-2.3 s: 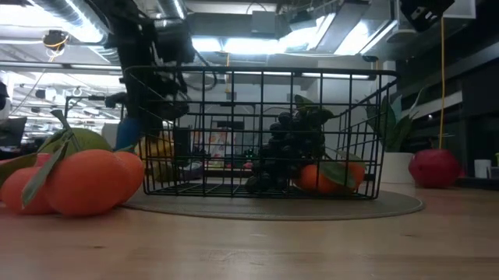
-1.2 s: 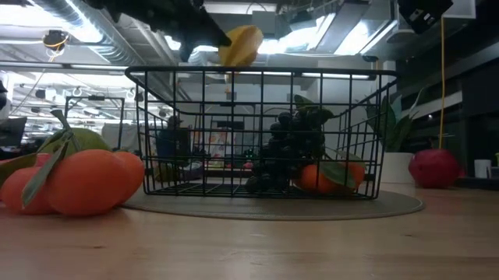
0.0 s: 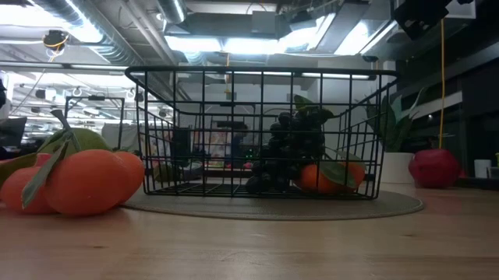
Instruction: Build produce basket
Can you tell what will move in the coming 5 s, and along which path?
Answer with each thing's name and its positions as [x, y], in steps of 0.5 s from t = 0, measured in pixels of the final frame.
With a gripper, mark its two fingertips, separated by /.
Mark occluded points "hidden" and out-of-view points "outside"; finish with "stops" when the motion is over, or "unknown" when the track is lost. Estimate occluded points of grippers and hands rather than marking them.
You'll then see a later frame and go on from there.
yellow star fruit: hidden hidden [252, 124] [216, 160] [209, 161] stops
robot's left gripper: outside outside outside outside [224, 23]/[230, 18] [203, 73]/[210, 70] [193, 108]/[207, 104] [193, 149]/[207, 144] [186, 156]/[201, 151] [185, 155]/[200, 152] [185, 175]/[201, 173]

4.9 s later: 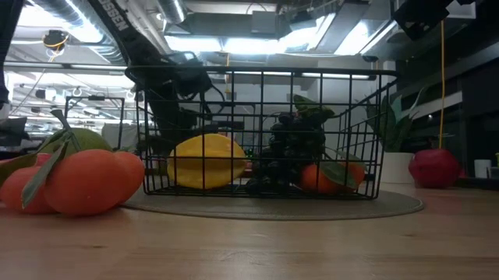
dark purple eggplant: hidden hidden hidden [207, 110] [229, 58] [246, 16] [225, 6] [225, 5] [232, 12] [236, 68] [241, 124]
robot's left gripper: [183, 171]/[199, 168] [190, 175]/[202, 174] [194, 171]/[196, 171] [213, 111]/[215, 110] [235, 49]/[237, 47] [243, 21]/[244, 19] [245, 0]/outside outside [253, 9]/[253, 4] [251, 20]/[252, 18] [254, 44]/[257, 39]
robot's right gripper: [411, 7]/[397, 23] [411, 8]/[397, 23] [411, 7]/[397, 23] [411, 7]/[397, 23] [411, 8]/[397, 23] [434, 55]/[419, 64] stops

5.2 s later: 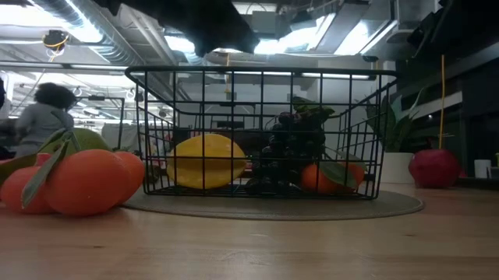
dark purple eggplant: [243, 146] [240, 168] stops
green cucumber: [151, 173] [151, 173] [151, 173] [151, 173] [151, 173] [151, 173] [152, 170] [157, 158] [162, 146] [176, 119] [219, 40]
robot's left gripper: [255, 47]/[258, 42] [252, 51]/[256, 47] [213, 50]/[222, 50] [169, 94]/[179, 92] [159, 113]/[171, 111] [152, 147]/[170, 145] [143, 175]/[163, 174] [142, 181]/[158, 181] [151, 171]/[154, 171] [185, 112]/[187, 111] [242, 13]/[243, 11]

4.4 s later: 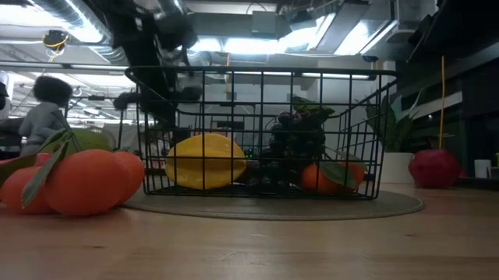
green cucumber: [165, 137] [220, 50] [214, 3] [213, 1] [226, 12] [241, 0] [234, 3] [234, 6] [243, 60] [245, 147] [240, 160]
robot's left gripper: [174, 126]/[175, 126] [234, 37]/[235, 36] outside outside outside outside outside outside outside outside outside
robot's right gripper: [425, 56]/[413, 66] [425, 56]/[413, 66] [425, 56]/[413, 66] [417, 57]/[407, 66] [410, 58]/[402, 66] [410, 58]/[402, 66] [399, 57]/[393, 64] stops

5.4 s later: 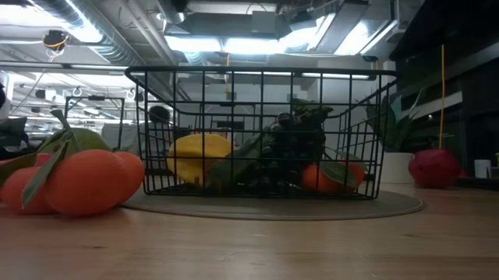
yellow pear: hidden hidden hidden hidden hidden hidden hidden hidden hidden [142, 164] [172, 159]
robot's left gripper: outside [124, 88]/[129, 85] [78, 115]/[94, 116] [73, 135]/[91, 139] [67, 161]/[86, 164] [65, 176]/[84, 178] [71, 174]/[89, 176] [77, 174]/[83, 175] [93, 170]/[93, 170] [139, 160]/[139, 160] [169, 143]/[169, 143]

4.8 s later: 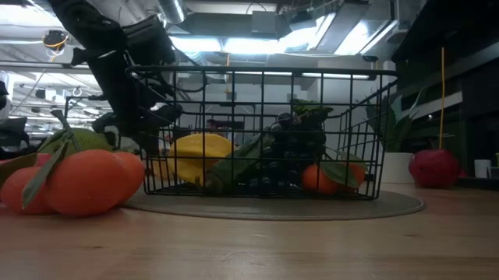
green cucumber: [241, 160] [246, 161] [248, 162] [248, 162] [248, 162] [248, 162] [248, 162] [248, 162] [243, 162] [233, 162] [229, 162]
yellow pear: [162, 164] [185, 142] [206, 114] [241, 54] [271, 5] hidden hidden hidden hidden hidden hidden
black wire basket: [262, 133] [269, 133] [272, 133] [272, 133] [272, 133] [272, 133] [272, 133] [272, 133] [267, 133] [256, 133] [251, 133]
round gray placemat: [271, 201] [279, 203] [281, 203] [281, 203] [281, 203] [281, 203] [281, 203] [281, 203] [277, 203] [267, 203] [262, 202]
small leafy tangerines: [333, 176] [341, 176] [344, 177] [344, 177] [344, 177] [344, 177] [344, 177] [344, 177] [339, 177] [329, 176] [325, 176]
large leafy orange cluster: [72, 180] [72, 180] [72, 180] [72, 180] [72, 180] [72, 180] [72, 180] [72, 180] [69, 180] [63, 181] [59, 181]
robot's left gripper: [159, 152]/[159, 152] [182, 131]/[182, 131] [200, 91]/[200, 91] [228, 33]/[228, 33] outside outside outside outside outside outside outside
robot's right gripper: [399, 58]/[393, 64] [399, 58]/[393, 64] [399, 57]/[393, 64] [399, 57]/[393, 64] [399, 57]/[393, 64] [395, 58]/[390, 64] [393, 57]/[389, 63] [402, 96]/[401, 103] [371, 106]/[372, 112] [350, 123]/[353, 128] [341, 117]/[346, 121]

